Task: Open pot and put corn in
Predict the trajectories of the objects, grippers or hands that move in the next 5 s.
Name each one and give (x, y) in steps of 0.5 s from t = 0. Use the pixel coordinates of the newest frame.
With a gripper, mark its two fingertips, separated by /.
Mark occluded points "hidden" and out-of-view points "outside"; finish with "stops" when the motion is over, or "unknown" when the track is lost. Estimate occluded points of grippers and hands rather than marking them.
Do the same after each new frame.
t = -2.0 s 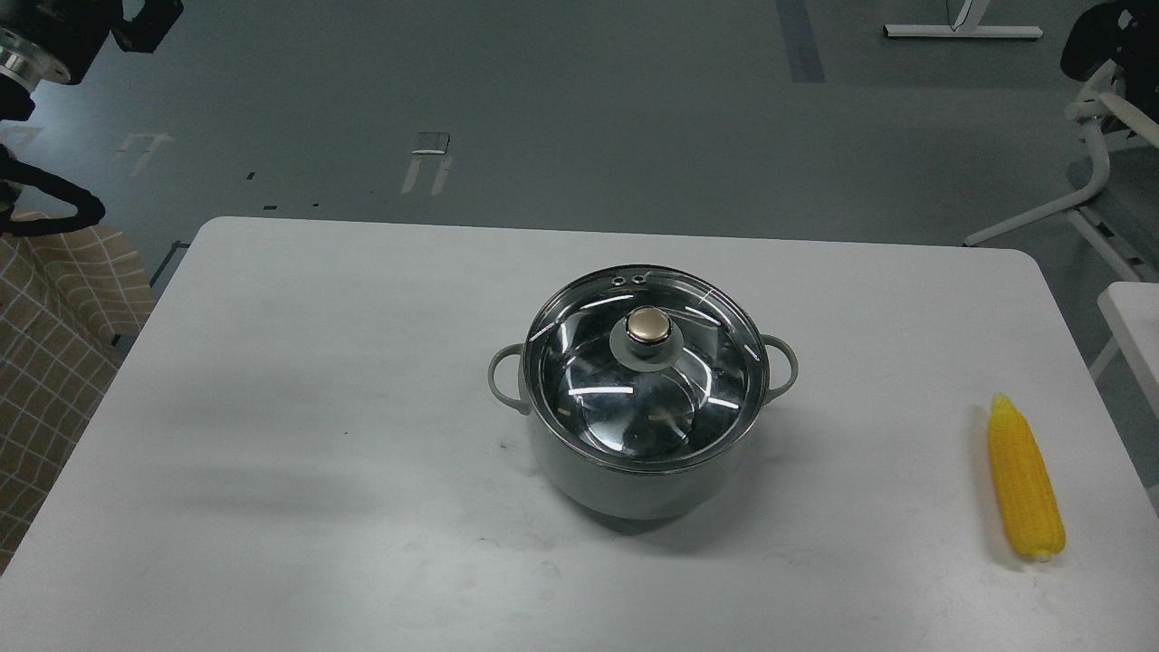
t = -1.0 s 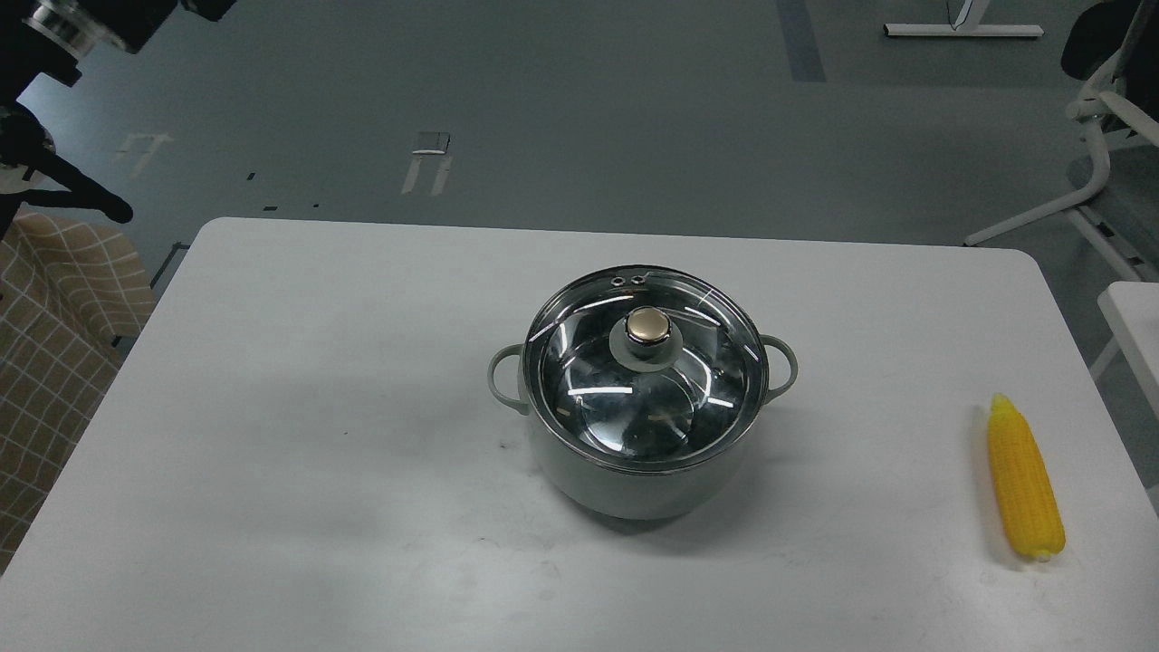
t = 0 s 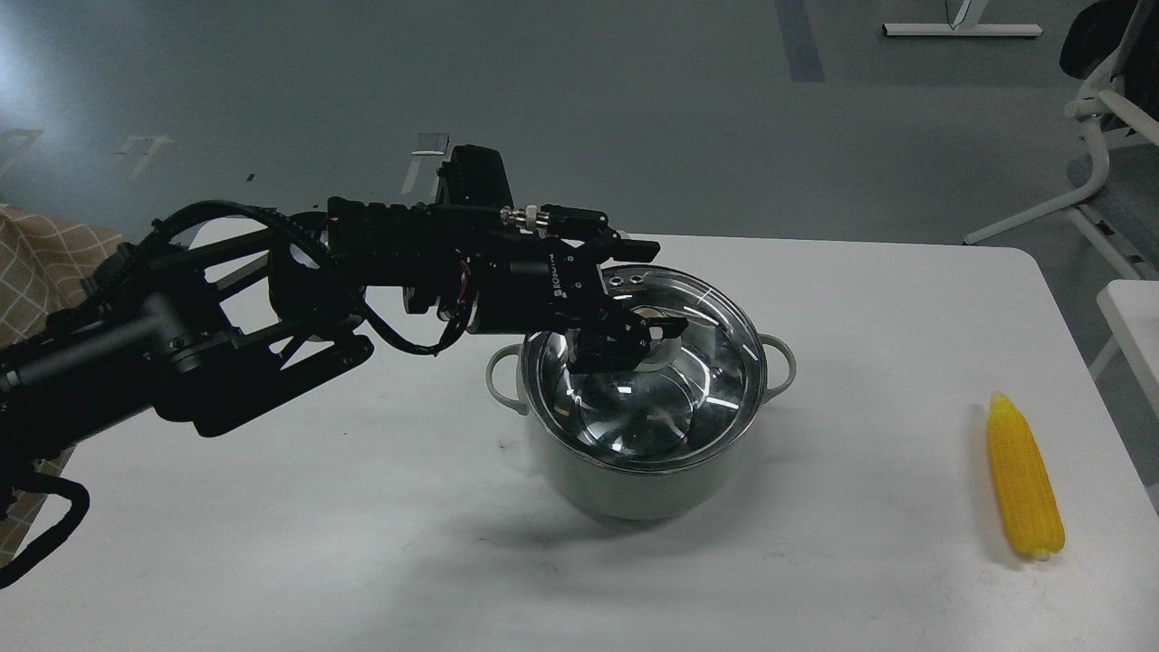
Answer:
glass pot lid with gold knob: (645, 368) (645, 368) (645, 368) (654, 353) (513, 281) (333, 283) (247, 390) (253, 422) stops
robot's left gripper: (681, 325)/(655, 260) (669, 344)/(642, 288) (664, 352)/(645, 313) (668, 337)/(656, 312) (589, 212)/(574, 189) (329, 242)/(309, 226) (239, 367)/(216, 355) (261, 394)/(223, 376) (256, 346)/(199, 326) (229, 9)/(229, 68) outside
robot's right gripper: outside outside outside outside outside outside outside outside outside outside (1091, 316)/outside

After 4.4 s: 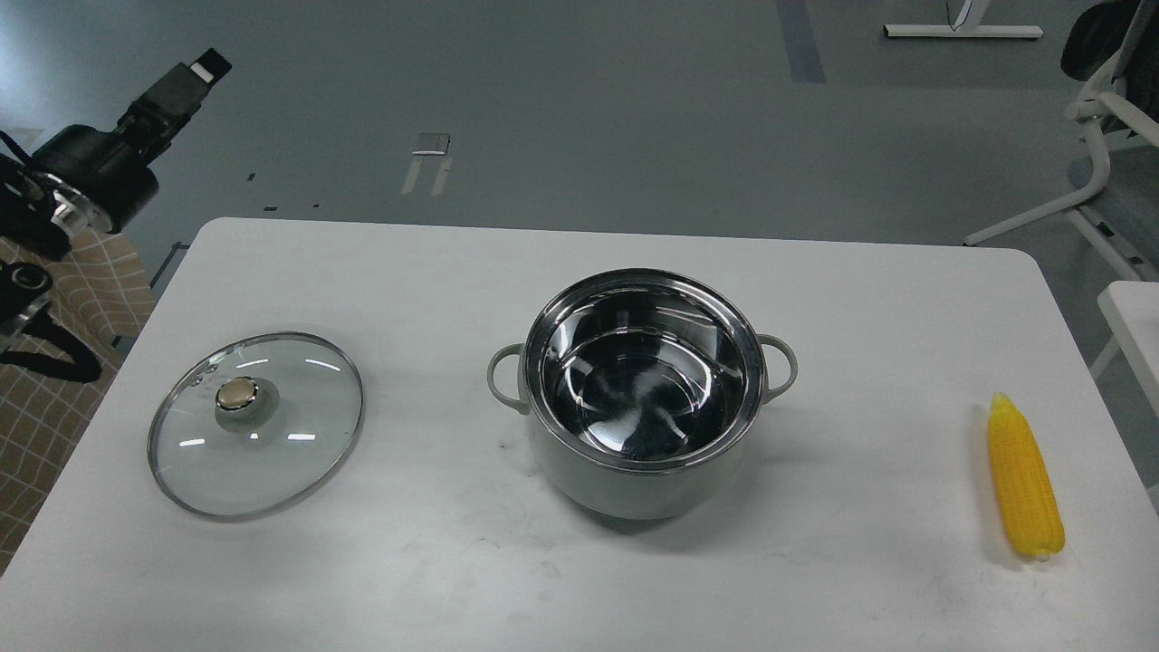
yellow corn cob: (1025, 480) (1025, 480) (1025, 480) (1025, 480) (1025, 467) (1032, 302) (770, 219) (685, 297) (654, 360) (650, 389) (651, 395)
robot's left gripper: (222, 38)/(207, 87) outside outside outside outside outside outside outside outside outside outside
robot's right gripper: outside (1094, 297)/outside (1033, 419)/(1108, 430) (992, 438)/(1062, 450) (1005, 453)/(1011, 454) (1018, 263)/(1018, 263) (769, 195)/(769, 195) (631, 294)/(642, 289) (608, 317)/(650, 299) (631, 234)/(695, 215) outside

